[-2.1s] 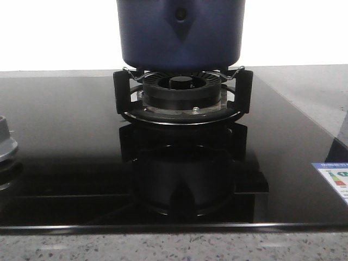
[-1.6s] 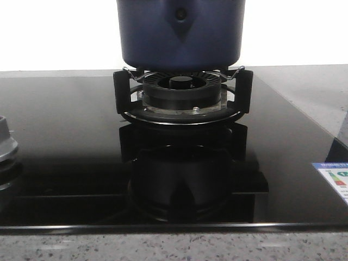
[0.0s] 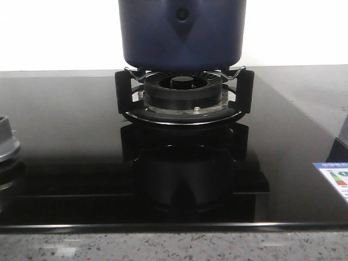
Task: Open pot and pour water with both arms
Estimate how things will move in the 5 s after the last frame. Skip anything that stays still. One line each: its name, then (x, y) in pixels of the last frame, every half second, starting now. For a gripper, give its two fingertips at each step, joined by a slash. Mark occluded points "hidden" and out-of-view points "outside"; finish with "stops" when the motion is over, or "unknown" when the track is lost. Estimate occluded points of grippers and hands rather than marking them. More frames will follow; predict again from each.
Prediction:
light blue cup: hidden hidden hidden (346, 85) (346, 85) (342, 44) hidden hidden hidden hidden hidden
right gripper: outside outside outside (339, 71)/(347, 66) (339, 62)/(347, 59) (330, 34)/(343, 33) outside outside outside outside outside

